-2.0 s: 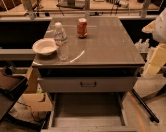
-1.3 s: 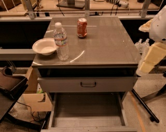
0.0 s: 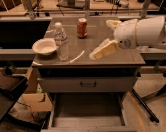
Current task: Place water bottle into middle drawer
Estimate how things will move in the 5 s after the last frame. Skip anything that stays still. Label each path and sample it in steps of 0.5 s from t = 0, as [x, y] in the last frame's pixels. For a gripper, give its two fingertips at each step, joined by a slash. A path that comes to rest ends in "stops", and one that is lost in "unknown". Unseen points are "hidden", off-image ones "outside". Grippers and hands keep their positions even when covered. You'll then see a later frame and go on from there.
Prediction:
robot gripper with yellow fingers: [91, 57]/[107, 22] [86, 55]/[102, 19] [81, 55]/[96, 21] [72, 55]/[87, 24] [66, 53]/[79, 27] [63, 53]/[75, 29] [58, 51]/[68, 31] [55, 47]/[62, 33] [54, 44]/[59, 36] [53, 43]/[57, 35] [54, 42]/[59, 34]

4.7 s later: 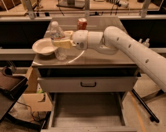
clear plastic water bottle: [58, 41] [61, 40] [65, 38] [71, 50] [78, 65] [87, 80] [91, 88] [92, 93] [92, 99] [90, 104] [86, 107]
robot gripper with yellow fingers: [52, 43]/[57, 35] [55, 42]/[60, 33] [58, 42]/[63, 31] [64, 55]/[69, 42] [72, 70]/[77, 57] [81, 84]/[86, 72] [85, 92]/[90, 80] [86, 97]/[91, 86] [87, 102]/[91, 92] [86, 107]/[89, 97] [81, 110]/[85, 100]

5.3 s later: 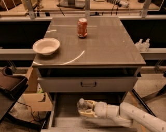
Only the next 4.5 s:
clear plastic water bottle: [83, 109] [81, 110] [79, 110] [77, 109] [75, 110] [73, 110] [71, 112] stops
robot gripper with yellow fingers: [79, 112]/[82, 102] [77, 113]/[80, 103] [75, 113]/[78, 103] [73, 113]/[76, 103] [72, 113]/[74, 103] [70, 113]/[72, 104] [68, 115]/[70, 106] [68, 116]/[70, 106] [68, 116]/[70, 106] [67, 117]/[70, 105]

